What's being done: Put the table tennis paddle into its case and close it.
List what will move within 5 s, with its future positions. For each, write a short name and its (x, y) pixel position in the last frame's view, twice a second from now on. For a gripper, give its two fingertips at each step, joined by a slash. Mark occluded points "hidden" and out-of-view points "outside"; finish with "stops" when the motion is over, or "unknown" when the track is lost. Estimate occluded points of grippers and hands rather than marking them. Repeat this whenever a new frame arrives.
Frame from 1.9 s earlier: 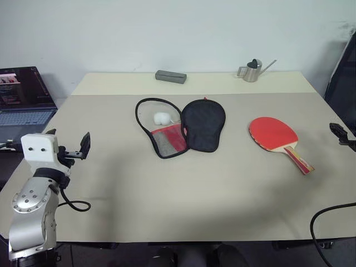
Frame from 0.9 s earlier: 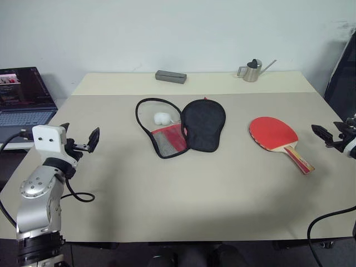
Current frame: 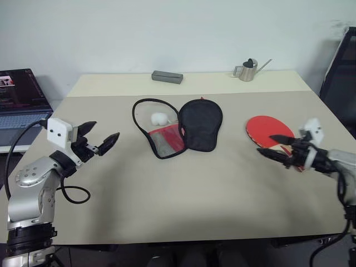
black and red paddle case: (179, 127) (179, 127) (176, 127) (175, 127) (177, 129) (182, 132) (185, 134) stops
left gripper: (97, 122)/(120, 132) (113, 120)/(133, 134) (117, 118)/(135, 134) (120, 119)/(137, 134) (124, 125)/(140, 141) (127, 129)/(143, 146) (129, 130)/(144, 147) (131, 129)/(145, 147) (141, 125)/(156, 144) (163, 112)/(176, 135) (180, 115)/(192, 138)
right gripper: (256, 149)/(269, 136) (220, 141)/(235, 133) (210, 139)/(224, 132) (208, 141)/(216, 134) (213, 140)/(217, 135) (220, 141)/(223, 137) (222, 145)/(227, 137) (233, 131)/(244, 123) (264, 137)/(281, 127) (280, 153)/(298, 145) (281, 157)/(298, 150)

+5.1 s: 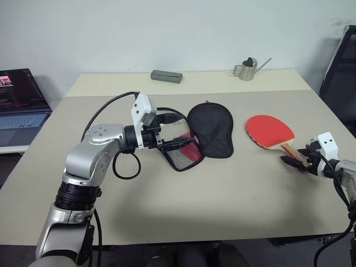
red table tennis paddle: (274, 137) (263, 127) (251, 117) (231, 112) (217, 120) (213, 121) (209, 120) stops
left gripper: (183, 117)/(195, 139) (165, 116)/(178, 136) (146, 115)/(161, 134) (131, 113)/(147, 131) (128, 115)/(145, 132) (128, 116)/(145, 132) (127, 116)/(145, 132) (127, 116)/(145, 132) (127, 116)/(145, 132) (127, 115)/(144, 132) (118, 114)/(138, 129)
right gripper: (280, 157)/(298, 150) (270, 147)/(284, 141) (259, 137)/(271, 131) (239, 131)/(249, 126) (222, 134)/(228, 127) (215, 133)/(221, 127) (211, 133)/(217, 127) (208, 136)/(215, 127) (207, 138)/(214, 128) (206, 139)/(213, 129) (221, 131)/(229, 120)

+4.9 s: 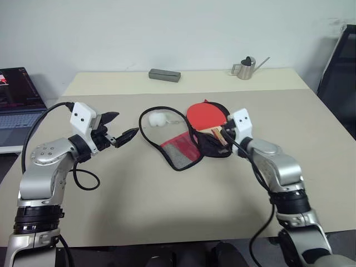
left gripper: (119, 113)/(139, 128) (113, 120)/(134, 132) (112, 123)/(133, 133) (134, 126)/(150, 141) (148, 127)/(161, 146) (150, 128)/(162, 147) (146, 126)/(159, 145) (145, 123)/(157, 142) (144, 123)/(157, 142) (144, 121)/(157, 140) (143, 120)/(156, 139)
right gripper: (220, 130)/(227, 118) (225, 135)/(239, 124) (229, 142)/(243, 134) (228, 144)/(242, 138) (226, 146)/(240, 138) (221, 144)/(236, 137) (217, 134)/(232, 122) (199, 141)/(210, 133) (199, 140)/(209, 134) (201, 138)/(208, 132) (204, 137)/(211, 131)

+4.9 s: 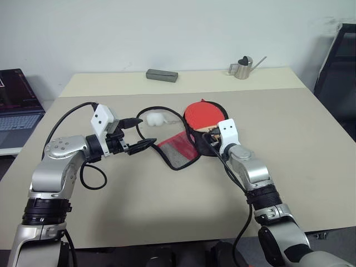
red table tennis paddle: (206, 121) (208, 122) (209, 122) (210, 122) (213, 123) (215, 123) (214, 123) (214, 123) (213, 123) (212, 123) (209, 123)
black and red paddle case: (183, 133) (183, 134) (184, 134) (185, 134) (188, 135) (191, 132) (203, 128) (214, 128) (212, 129) (211, 129) (208, 129)
left gripper: (143, 120)/(156, 139) (143, 120)/(156, 139) (139, 122)/(153, 139) (128, 126)/(145, 138) (126, 129)/(145, 137) (144, 125)/(162, 133) (181, 117)/(197, 126) (208, 112)/(224, 123) (181, 106)/(194, 120) (163, 105)/(176, 120) (159, 106)/(173, 121)
right gripper: (204, 137)/(211, 131) (202, 138)/(210, 132) (203, 134)/(214, 129) (214, 132)/(229, 124) (230, 137)/(245, 124) (239, 136)/(252, 121) (242, 138)/(255, 122) (245, 139)/(259, 124) (236, 131)/(250, 123) (225, 130)/(240, 127) (218, 132)/(233, 129)

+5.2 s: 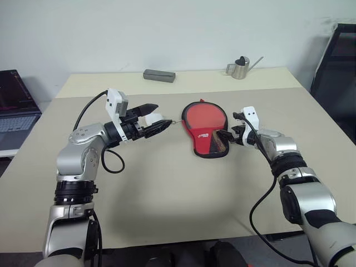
red table tennis paddle: (207, 123) (206, 122) (206, 123) (207, 131) (214, 152) (219, 164) (220, 167) (221, 171) stops
black and red paddle case: (206, 129) (206, 127) (206, 127) (207, 137) (214, 158) (219, 173) (219, 176) (220, 180) stops
white plush zipper charm: (154, 120) (153, 120) (154, 120) (155, 118) (172, 123) (178, 132) (181, 134) (183, 136) stops
left gripper: (159, 106)/(172, 121) (157, 106)/(172, 121) (151, 128)/(162, 145) (158, 146)/(165, 168) (164, 162)/(167, 188) (170, 166)/(171, 194) (171, 167)/(172, 195) (172, 168)/(172, 196) (172, 168)/(173, 196) (167, 156)/(173, 180) (155, 134)/(170, 150)
right gripper: (216, 131)/(231, 129) (215, 132)/(219, 134) (215, 132)/(219, 135) (215, 142)/(219, 145) (222, 166)/(225, 169) (227, 181)/(231, 183) (228, 184)/(233, 185) (230, 187)/(234, 187) (238, 180)/(244, 176) (222, 160)/(237, 147) (210, 165)/(222, 147)

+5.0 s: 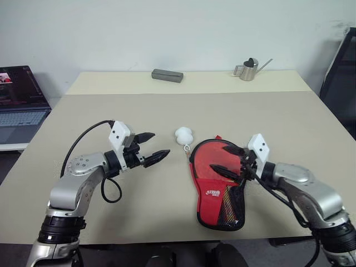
white plush zipper charm: (184, 136) (184, 136) (184, 136) (184, 136) (187, 135) (185, 136) (175, 142) (182, 136) (188, 129) (192, 122) (196, 118)
left gripper: (155, 134)/(170, 150) (161, 127)/(176, 143) (170, 121)/(184, 136) (177, 123)/(191, 136) (183, 127)/(195, 139) (182, 129)/(190, 139) (170, 136)/(181, 145) (178, 130)/(186, 139) (185, 125)/(191, 133) (190, 117)/(197, 126) (196, 113)/(202, 121)
right gripper: (210, 165)/(222, 147) (201, 166)/(214, 149) (197, 165)/(209, 150) (195, 164)/(208, 150) (196, 164)/(209, 151) (196, 164)/(210, 152) (198, 168)/(213, 155) (195, 167)/(210, 154) (191, 166)/(207, 154) (192, 169)/(209, 157) (196, 175)/(211, 164)

